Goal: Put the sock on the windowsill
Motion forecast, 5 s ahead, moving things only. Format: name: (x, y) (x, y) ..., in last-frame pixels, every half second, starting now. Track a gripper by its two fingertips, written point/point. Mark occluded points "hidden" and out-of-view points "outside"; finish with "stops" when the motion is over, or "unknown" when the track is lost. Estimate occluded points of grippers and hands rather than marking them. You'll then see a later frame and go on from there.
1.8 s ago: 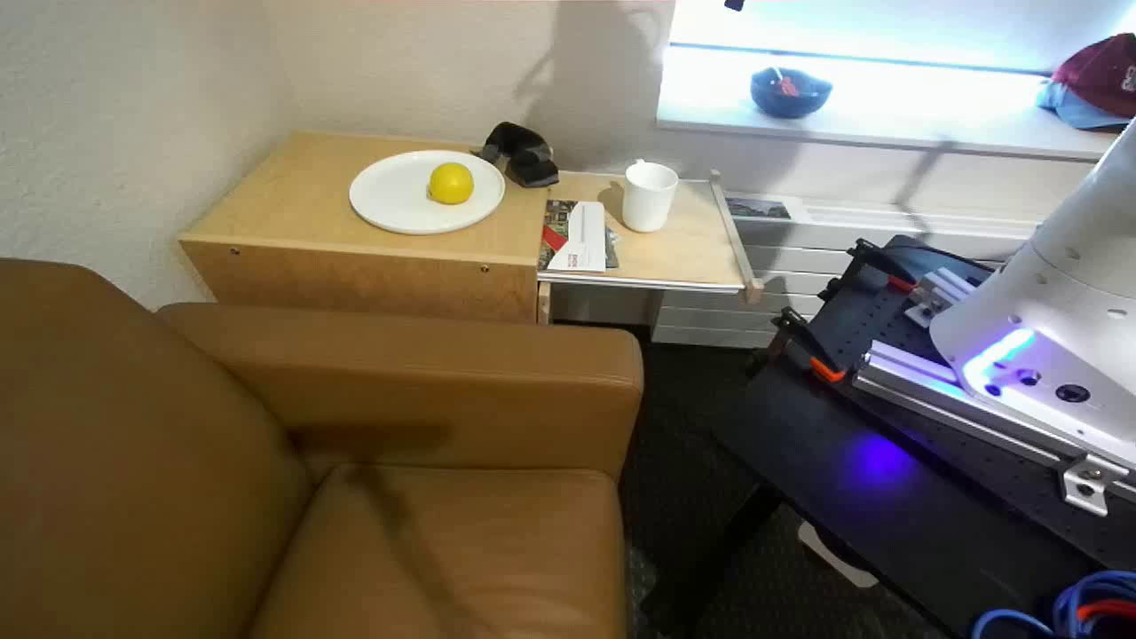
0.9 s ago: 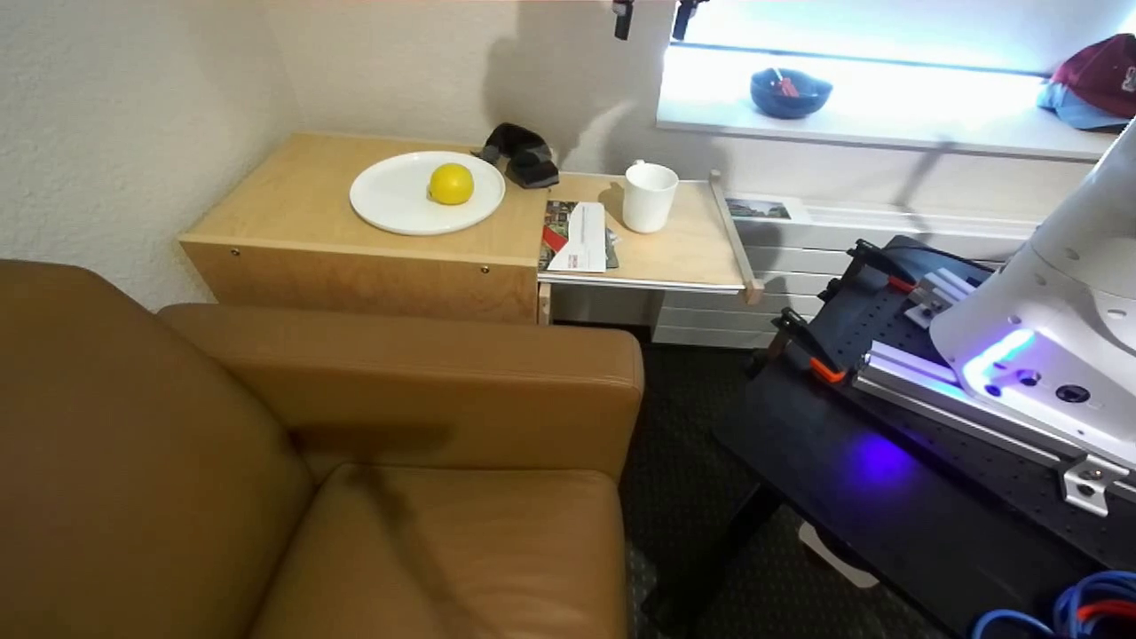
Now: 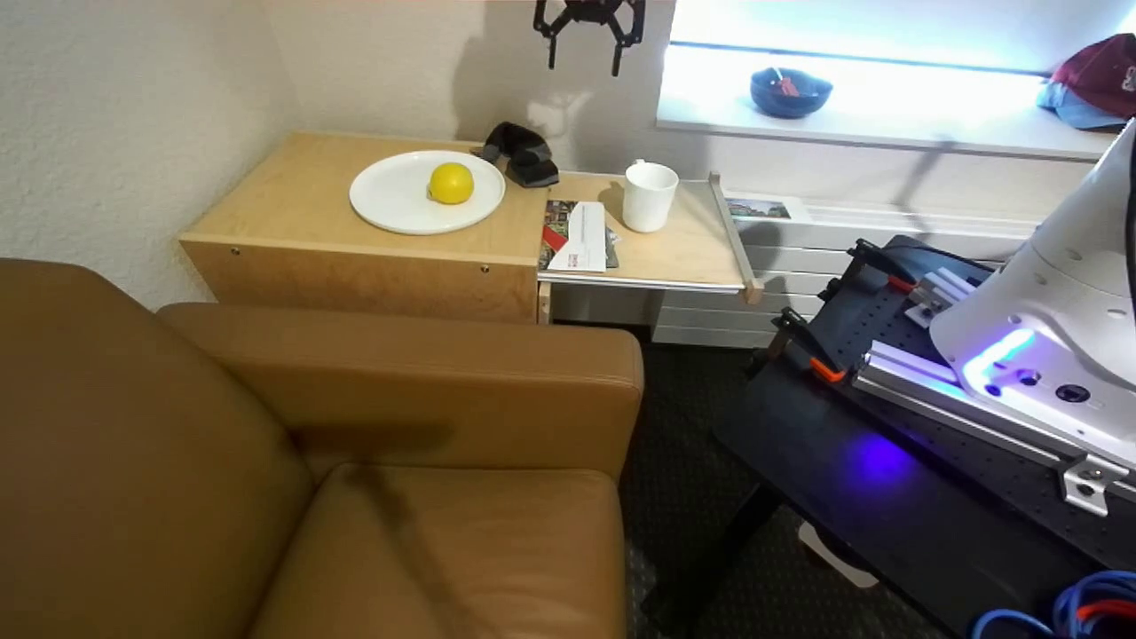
gripper: (610, 74)/(553, 68) (540, 69)/(490, 47) (535, 87)/(490, 65) (523, 116)/(487, 90) (529, 124)/(494, 100) (518, 134)/(486, 107) (514, 139)/(484, 112) (522, 138)/(492, 116) (523, 143)/(493, 122) (527, 150)/(498, 131) (526, 151)/(498, 132)

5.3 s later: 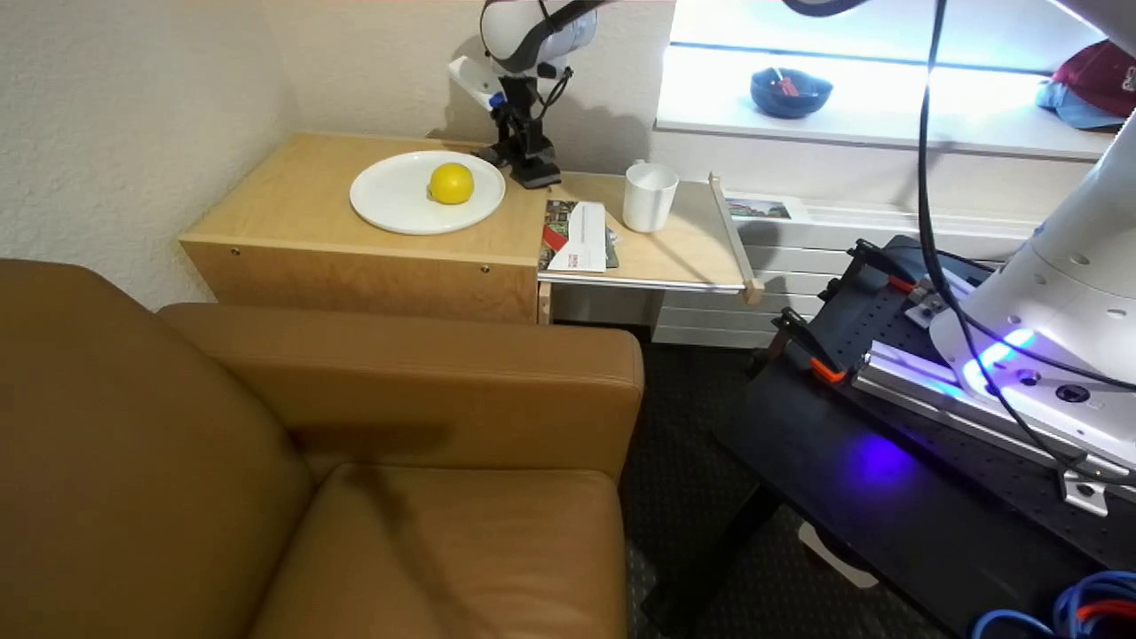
black sock: (524, 156) (522, 158) (525, 156) (543, 145) (574, 128) (608, 111) (651, 104) (695, 105) (714, 89) (734, 73) (729, 74)
gripper: (526, 167)/(503, 145) (520, 168)/(506, 152) (521, 163)/(518, 160) (538, 149)/(536, 147) (565, 119)/(563, 117) (608, 101)/(607, 100) (649, 93)/(648, 92) (711, 115)/(711, 114) (752, 123)/(753, 121) (750, 71)/(753, 69) (731, 75)/(733, 73)

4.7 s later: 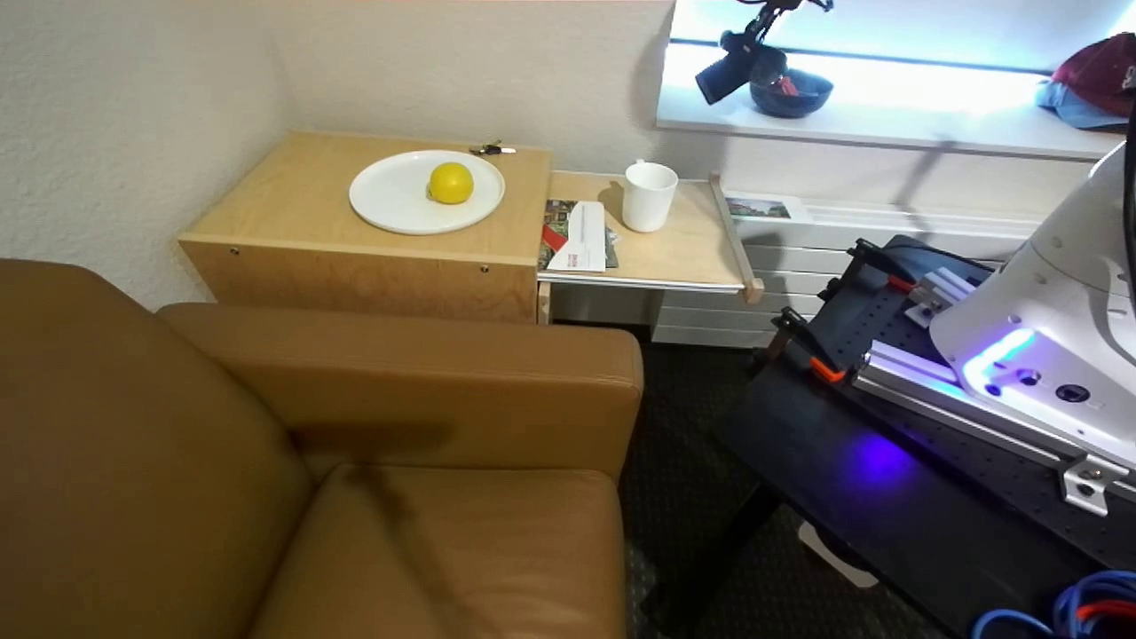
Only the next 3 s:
black sock: (740, 67) (723, 78) (706, 88) (702, 98) stops
gripper: (742, 60)/(745, 58) (711, 84)/(713, 82) (699, 83)/(702, 82) (702, 91)/(705, 90) (698, 96)/(701, 95) (704, 87)/(717, 84) (705, 69)/(732, 64)

